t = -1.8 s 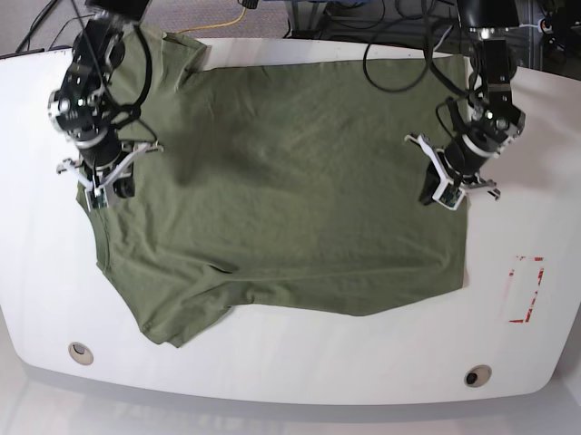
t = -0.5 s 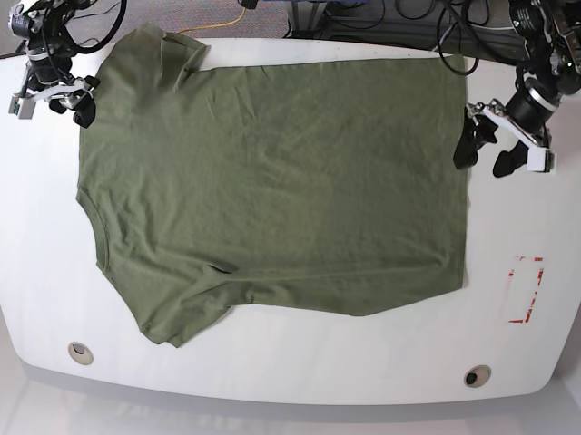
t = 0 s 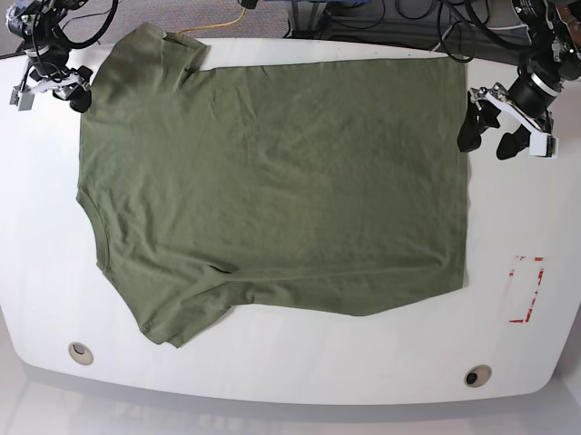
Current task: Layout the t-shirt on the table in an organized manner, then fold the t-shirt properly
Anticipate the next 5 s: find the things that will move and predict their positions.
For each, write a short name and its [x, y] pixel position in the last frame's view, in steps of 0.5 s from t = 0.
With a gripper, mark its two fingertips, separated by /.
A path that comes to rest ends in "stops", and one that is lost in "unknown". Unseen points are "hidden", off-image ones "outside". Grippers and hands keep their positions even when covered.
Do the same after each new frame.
robot's left gripper: [501, 162]/[467, 155] [503, 159]/[470, 152] [505, 160]/[472, 152] [504, 153]/[471, 145] [500, 129]/[467, 115] [504, 103]/[472, 90] [489, 79]/[459, 69] [466, 81]/[437, 70] [457, 79]/[428, 68] [450, 78]/[434, 71] [444, 76]/[441, 74]
robot's right gripper: [81, 112]/[66, 101] [88, 106]/[74, 92] [93, 109]/[79, 96] [99, 111]/[91, 104] [102, 109]/[102, 109] stops

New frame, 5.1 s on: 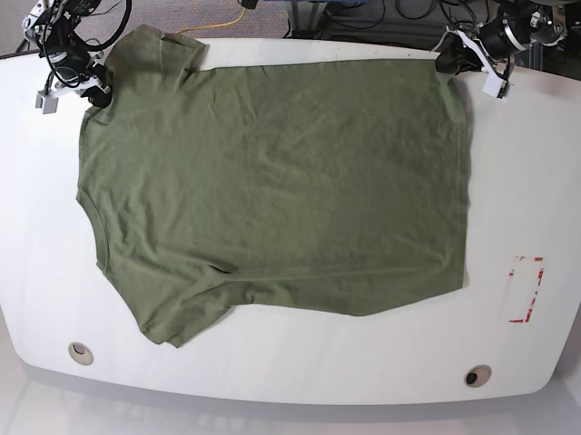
olive green t-shirt: [268, 184] [268, 184] [267, 187] [264, 196] [264, 210] [266, 219] [269, 224] stops
robot's left gripper: [442, 76]/[442, 75] [443, 84]/[442, 84] [447, 105]/[447, 104] [456, 148]/[455, 148] [465, 184]/[465, 184] [472, 182]/[472, 182] [473, 186]/[472, 185] [454, 190]/[454, 190] [454, 185]/[453, 184] [464, 187]/[444, 184] [478, 195]/[442, 189]
robot's right gripper: [102, 107]/[102, 107] [101, 107]/[101, 107] [95, 112]/[94, 111] [94, 122]/[94, 122] [90, 145]/[89, 145] [88, 157]/[87, 157] [84, 180]/[84, 180] [95, 193]/[94, 193] [93, 205]/[92, 205] [110, 210]/[78, 190] [101, 199]/[67, 183]

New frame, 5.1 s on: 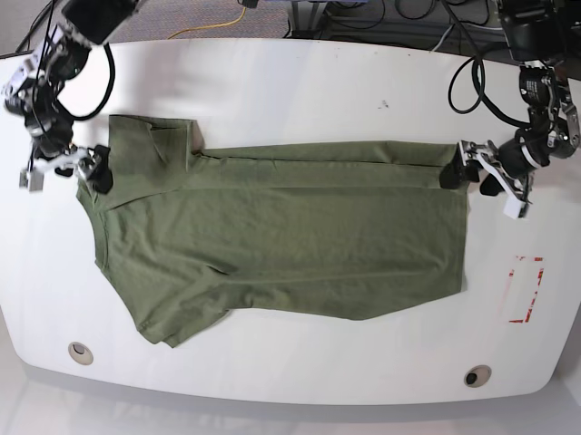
robot's left gripper: [483, 200]/[447, 194] [506, 235]/[466, 223] [514, 244]/[472, 232] [514, 242]/[472, 230] [519, 238]/[475, 225] [519, 238]/[475, 225] [519, 238]/[476, 225] [518, 237]/[475, 224] [517, 231]/[475, 219] [516, 225]/[475, 214] [517, 225]/[475, 214]
robot's right gripper: [101, 191]/[70, 174] [100, 156]/[76, 135] [110, 153]/[87, 133] [133, 156]/[112, 141] [145, 159]/[123, 144] [144, 155]/[127, 143] [152, 152]/[139, 144] [148, 141]/[148, 141] [140, 165]/[139, 165] [150, 213]/[149, 212] [165, 234]/[164, 233]

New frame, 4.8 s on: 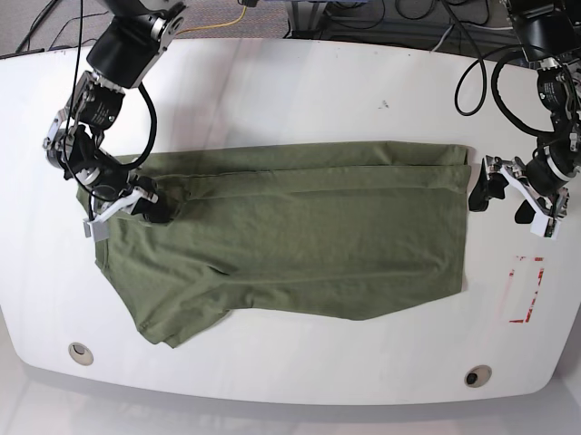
robot's left gripper: [517, 225]/[475, 214] [517, 225]/[475, 214] [516, 224]/[474, 213] [516, 240]/[470, 222] [510, 241]/[463, 219] [498, 233]/[452, 209] [497, 229]/[451, 204] [492, 224]/[456, 205] [488, 199]/[455, 182] [487, 178]/[453, 163] [474, 182]/[442, 168]
robot's right gripper: [162, 222]/[161, 222] [174, 257]/[154, 246] [144, 249]/[114, 237] [100, 215]/[66, 207] [98, 200]/[58, 195] [102, 196]/[66, 187] [98, 196]/[63, 186] [93, 192]/[80, 188] [88, 187]/[86, 186] stops

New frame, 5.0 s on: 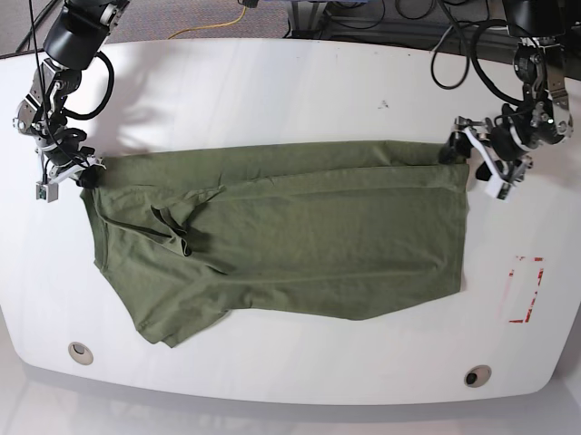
olive green t-shirt: [274, 231] [274, 231] [276, 233] [275, 230] [279, 214] [285, 186] [283, 161] [289, 156] [294, 151] stops
robot's left gripper: [474, 182]/[442, 168] [462, 184]/[430, 170] [451, 179]/[446, 176] [452, 174]/[450, 173] [465, 155]/[463, 154] [474, 134]/[472, 133] [476, 120]/[474, 119] [479, 109]/[477, 107] [506, 118]/[480, 96] [512, 128]/[480, 99] [514, 160]/[480, 128]
robot's right gripper: [92, 188]/[90, 187] [92, 188]/[91, 188] [92, 188]/[91, 188] [95, 180]/[93, 179] [97, 149]/[96, 149] [100, 112]/[98, 112] [100, 81]/[98, 81] [99, 77]/[97, 77] [115, 79]/[80, 76] [101, 87]/[60, 84] [98, 111]/[53, 112]

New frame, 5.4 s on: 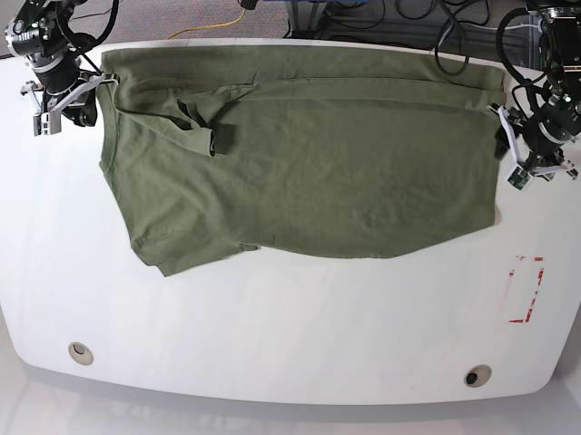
robot's left gripper: [513, 175]/[497, 163] [507, 178]/[506, 178] [507, 175]/[506, 175] [507, 174]/[506, 173] [508, 174]/[507, 174] stops
robot's right gripper: [90, 127]/[87, 127] [142, 110]/[140, 111] [182, 93]/[180, 93] [186, 92]/[184, 93] [199, 103]/[197, 103] [219, 120]/[217, 120] [239, 156]/[237, 156] [182, 133]/[180, 133] [181, 126]/[179, 126] [180, 115]/[178, 115] [215, 125]/[213, 126]

